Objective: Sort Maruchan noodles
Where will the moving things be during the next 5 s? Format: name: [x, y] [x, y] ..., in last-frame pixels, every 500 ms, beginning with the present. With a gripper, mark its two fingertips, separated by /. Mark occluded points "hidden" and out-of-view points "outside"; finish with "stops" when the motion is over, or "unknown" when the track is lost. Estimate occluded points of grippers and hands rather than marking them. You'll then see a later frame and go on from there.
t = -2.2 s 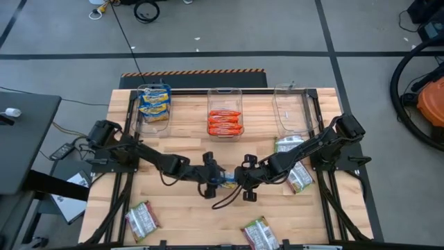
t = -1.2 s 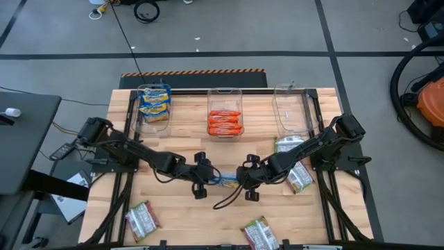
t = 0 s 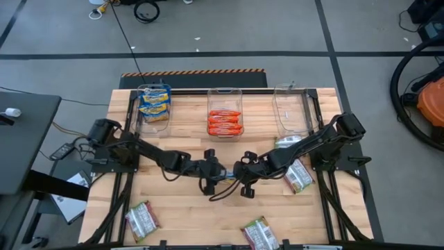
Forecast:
blue and yellow noodle packet: [225, 176] [219, 174] [201, 160] [164, 128] [154, 116] [154, 116] [153, 119] stops
robot's left gripper: [226, 169]/[226, 178] [224, 174]/[224, 177] [206, 166]/[206, 166] [163, 129]/[163, 129] [154, 116]/[154, 116] [161, 117]/[161, 117] [159, 112]/[159, 112] [157, 107]/[158, 110] [148, 102]/[152, 106] [148, 114]/[153, 115] [174, 133]/[178, 136]
robot's right gripper: [238, 178]/[238, 178] [234, 174]/[234, 173] [240, 173]/[241, 168] [242, 177]/[242, 172] [243, 177]/[244, 172] [245, 178]/[246, 174] [243, 176]/[244, 172] [242, 175]/[244, 171] [242, 175]/[244, 171] [243, 178]/[244, 173] [259, 204]/[259, 199]

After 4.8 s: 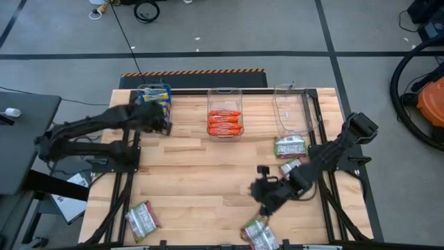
green and pink noodle packet: [298, 177] [298, 177] [298, 175] [296, 169] [262, 188] [252, 191] [247, 190] [242, 188] [236, 187] [228, 184] [220, 182]
robot's left gripper: [158, 125]/[163, 126] [192, 150]/[194, 154] [196, 164]/[198, 169] [198, 163]/[201, 169] [210, 174]/[212, 181] [231, 177]/[232, 193] [243, 182]/[241, 197] [241, 169]/[241, 184] [241, 175]/[241, 182] [229, 177]/[229, 186] [221, 177]/[219, 187]
robot's right gripper: [249, 194]/[249, 189] [283, 184]/[285, 179] [285, 183]/[292, 176] [289, 173]/[292, 171] [262, 189]/[262, 189] [250, 190]/[250, 190] [248, 191]/[248, 191] [241, 183]/[241, 182] [240, 181]/[240, 178] [255, 183]/[256, 172] [228, 191]/[226, 174]

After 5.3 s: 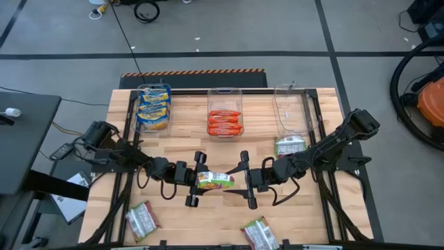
green and pink noodle packet: [216, 181] [222, 167] [246, 146] [284, 122] [290, 120] [287, 127] stops
robot's left gripper: [220, 176]/[218, 186] [221, 167]/[221, 181] [185, 159]/[191, 177] [191, 165]/[194, 183] [192, 162]/[195, 180] [190, 156]/[192, 173] [190, 156]/[193, 173] [190, 153]/[194, 170] [195, 152]/[198, 169] [203, 168]/[205, 185] [203, 172]/[204, 190]
robot's right gripper: [223, 192]/[221, 176] [221, 179]/[220, 170] [249, 146]/[251, 138] [295, 122]/[297, 115] [299, 126]/[300, 119] [286, 130]/[288, 124] [290, 133]/[292, 126] [289, 132]/[291, 123] [285, 146]/[288, 137] [292, 165]/[293, 155] [293, 162]/[293, 155]

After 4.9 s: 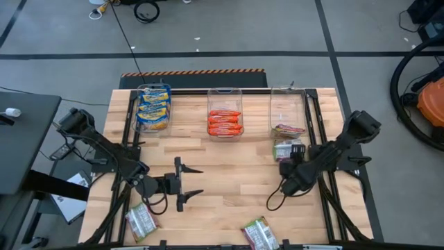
green and pink noodle packet: [289, 151] [283, 155] [259, 180] [235, 183] [232, 181] [234, 174] [235, 169] [241, 162] [266, 133] [285, 112] [283, 122]
robot's left gripper: [203, 173]/[204, 190] [206, 178]/[205, 195] [219, 175]/[220, 192] [229, 171]/[230, 186] [238, 177]/[238, 187] [238, 167]/[238, 172] [241, 164]/[242, 168] [235, 163]/[236, 171] [209, 169]/[209, 182] [207, 159]/[208, 172] [194, 145]/[197, 157]
robot's right gripper: [293, 163]/[293, 155] [290, 160]/[290, 160] [263, 185]/[263, 185] [245, 183]/[245, 183] [238, 188]/[237, 186] [241, 181]/[238, 165] [243, 172]/[240, 159] [245, 167]/[244, 162] [283, 119]/[285, 114] [285, 114]/[287, 109] [280, 123]/[281, 120]

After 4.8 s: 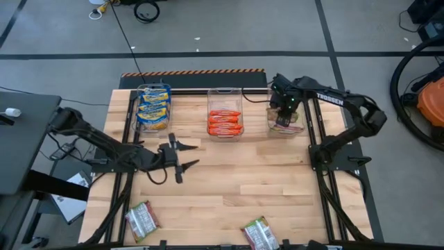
green and pink noodle packet: [282, 117] [285, 128] [285, 126] [284, 123] [283, 119] [282, 116] [282, 116] [282, 114] [282, 114] [282, 115] [283, 118]
robot's right gripper: [281, 117]/[283, 113] [284, 130]/[285, 126] [285, 127]/[286, 120] [285, 130]/[286, 124] [283, 127]/[284, 120] [279, 111]/[282, 105] [277, 109]/[283, 107] [277, 105]/[282, 105] [278, 102]/[278, 102] [278, 110]/[280, 108] [280, 128]/[283, 125]

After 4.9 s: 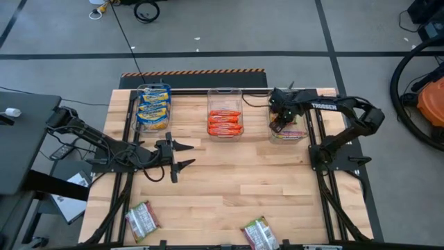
green and pink noodle packet: [282, 117] [284, 123] [284, 121] [284, 120] [283, 121] [283, 120] [283, 120] [283, 121] [283, 124] [284, 127] [285, 130]
robot's left gripper: [194, 148]/[196, 159] [194, 147]/[196, 159] [193, 144]/[196, 156] [193, 144]/[196, 156] [193, 139]/[197, 150] [201, 143]/[202, 155] [200, 145]/[202, 157] [200, 144]/[202, 156] [200, 141]/[202, 153] [209, 142]/[210, 154] [207, 142]/[209, 153]
robot's right gripper: [280, 124]/[283, 121] [279, 118]/[283, 113] [277, 117]/[280, 110] [278, 116]/[280, 113] [279, 110]/[279, 109] [281, 116]/[284, 110] [284, 118]/[287, 111] [283, 114]/[283, 114] [282, 112]/[282, 112] [289, 134]/[289, 134] [291, 135]/[291, 135]

